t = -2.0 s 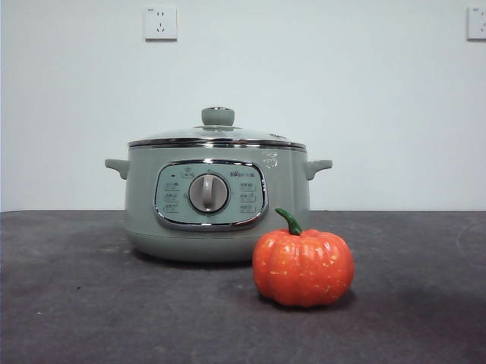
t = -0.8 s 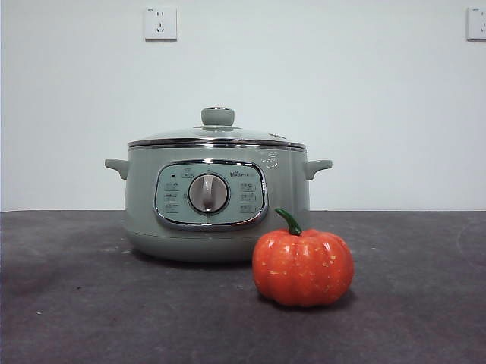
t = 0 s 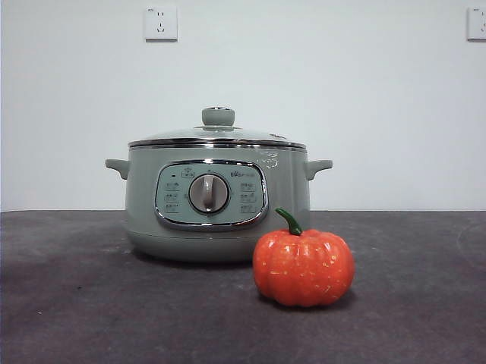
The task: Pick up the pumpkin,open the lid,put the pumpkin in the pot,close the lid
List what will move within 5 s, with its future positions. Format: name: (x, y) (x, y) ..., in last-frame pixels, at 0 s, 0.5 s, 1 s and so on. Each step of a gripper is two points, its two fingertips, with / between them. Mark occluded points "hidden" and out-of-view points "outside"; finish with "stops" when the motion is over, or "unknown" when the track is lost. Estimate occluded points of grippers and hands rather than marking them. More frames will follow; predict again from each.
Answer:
orange pumpkin: (303, 265) (303, 265) (303, 265) (303, 265) (304, 258) (331, 153) (384, 20) hidden hidden hidden hidden
left gripper: outside outside outside outside outside outside outside (177, 69)/(223, 42) (198, 122)/(243, 111) (205, 123)/(231, 117) (204, 116)/(230, 110)
right gripper: outside (467, 54)/(484, 99) (320, 107)/(386, 143) (269, 226)/(340, 229) (268, 270)/(346, 259) (299, 156)/(377, 156) (349, 11)/(434, 36) outside outside outside outside

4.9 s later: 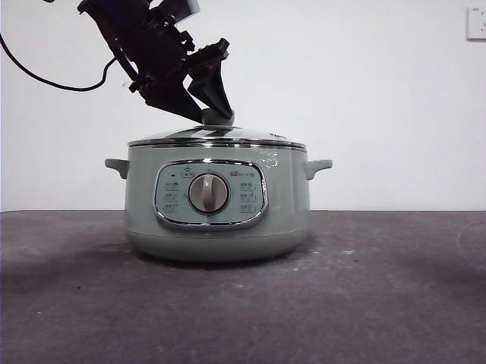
orange pumpkin: hidden hidden (310, 30) (230, 104) hidden hidden hidden hidden hidden hidden hidden
glass pot lid with knob: (217, 133) (209, 90) (125, 5) hidden hidden hidden (141, 12) (176, 46) (207, 103) (217, 128) (218, 130)
left gripper: (206, 123)/(231, 117) (195, 66)/(224, 64) outside outside outside outside outside (171, 25)/(202, 19) (195, 79)/(225, 76) (205, 114)/(231, 110) (207, 119)/(232, 114)
right gripper: outside outside (273, 17)/(345, 49) (204, 107)/(256, 115) (201, 190)/(251, 193) (200, 180)/(259, 185) outside outside outside outside outside

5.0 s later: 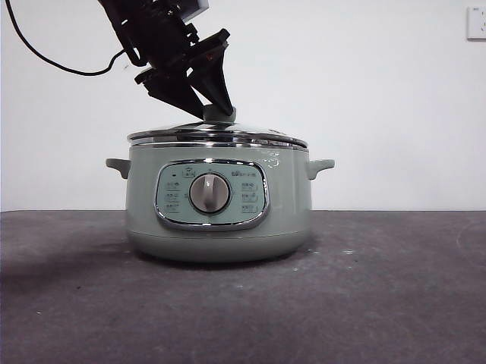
left gripper: (207, 119)/(232, 114) (206, 120)/(232, 115) (195, 125)/(234, 120) (188, 87)/(228, 76) outside outside outside outside outside outside outside

